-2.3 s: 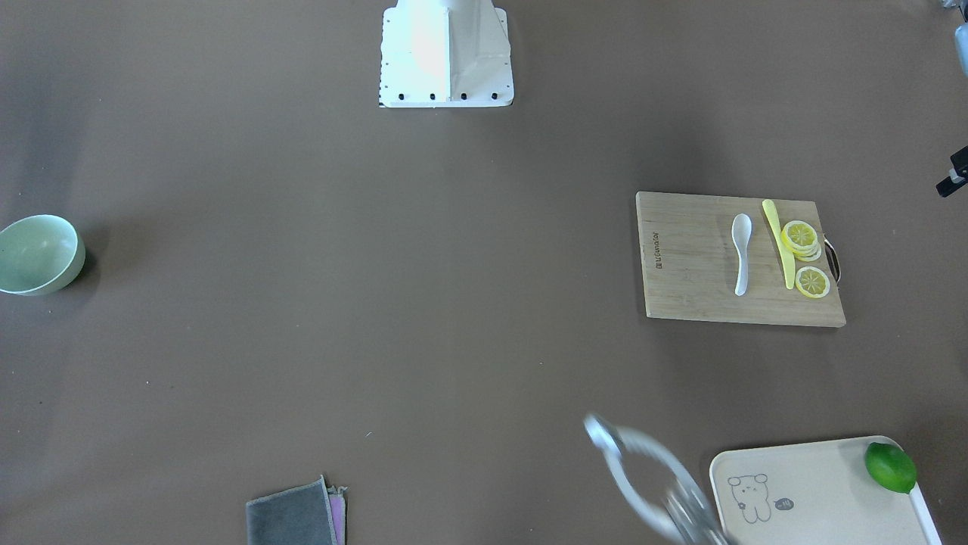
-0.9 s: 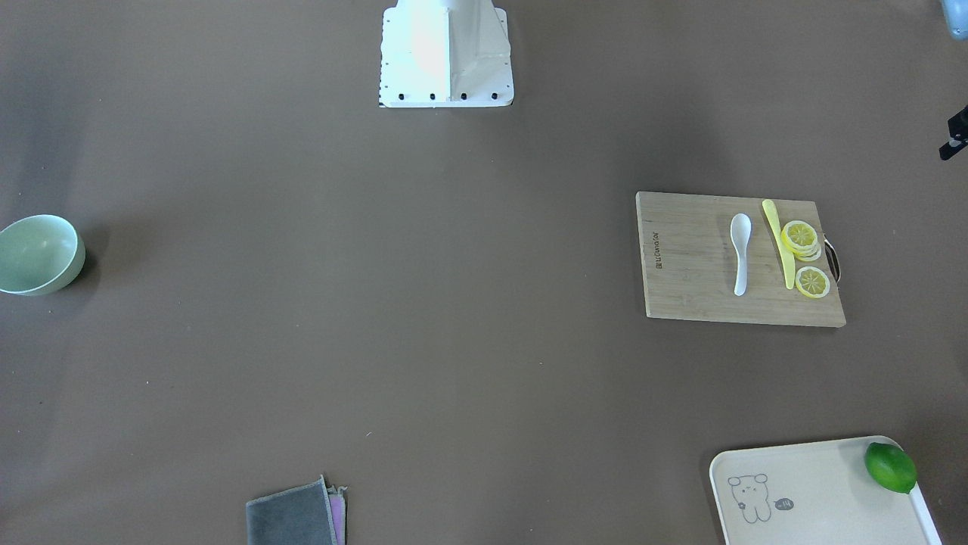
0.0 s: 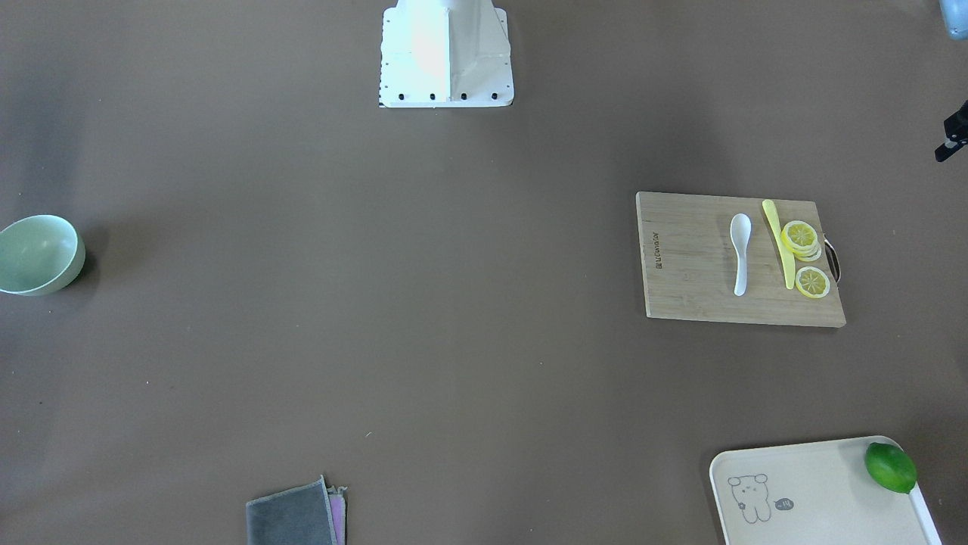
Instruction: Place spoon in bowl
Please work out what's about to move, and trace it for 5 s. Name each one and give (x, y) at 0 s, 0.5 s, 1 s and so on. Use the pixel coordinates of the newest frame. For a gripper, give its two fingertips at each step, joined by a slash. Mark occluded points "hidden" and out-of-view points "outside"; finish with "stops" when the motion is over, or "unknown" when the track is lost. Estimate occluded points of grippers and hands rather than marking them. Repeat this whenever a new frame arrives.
pale green bowl: (39, 254) (39, 254) (39, 254) (39, 254) (42, 258) (59, 261) (165, 266) (281, 241) (382, 218) (420, 209) (449, 204)
white spoon: (741, 250) (741, 250) (741, 250) (741, 250) (741, 250) (741, 250) (741, 250) (741, 250) (740, 250) (734, 252) (697, 247)
robot's left gripper: outside/(939, 159) (928, 209)/(872, 196) (857, 225)/(805, 212) (848, 228)/(796, 215) (852, 233)/(799, 221) (848, 243)/(794, 231) (796, 259)/(745, 246) (768, 271)/(726, 260) (759, 271)/(729, 263) (742, 266)/(733, 264) (716, 269)/(708, 266)
robot's right gripper: outside outside outside outside (11, 266)/outside (13, 272)/(10, 273) (136, 276)/(133, 277) (274, 250)/(271, 250) (354, 221)/(352, 221) (393, 210)/(390, 210) (419, 209)/(416, 209)

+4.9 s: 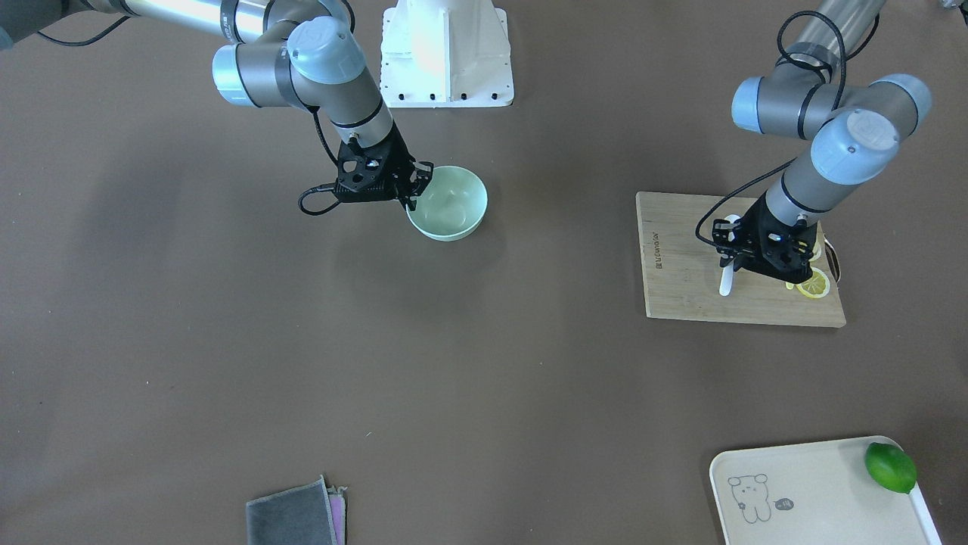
white spoon: (729, 253) (619, 232) (509, 212) (477, 217) (459, 226) stops
robot's left gripper: (732, 267)/(723, 265) (645, 261)/(636, 258) (513, 222)/(504, 218) (463, 205)/(449, 200) (496, 235)/(444, 218) (677, 279)/(622, 257) (927, 253)/(867, 226) outside/(946, 178) outside outside outside
robot's right gripper: (413, 207)/(410, 207) (425, 215)/(410, 215) (309, 225)/(260, 226) (215, 232)/(162, 234) (182, 232)/(129, 233) (55, 233)/outside outside outside stops

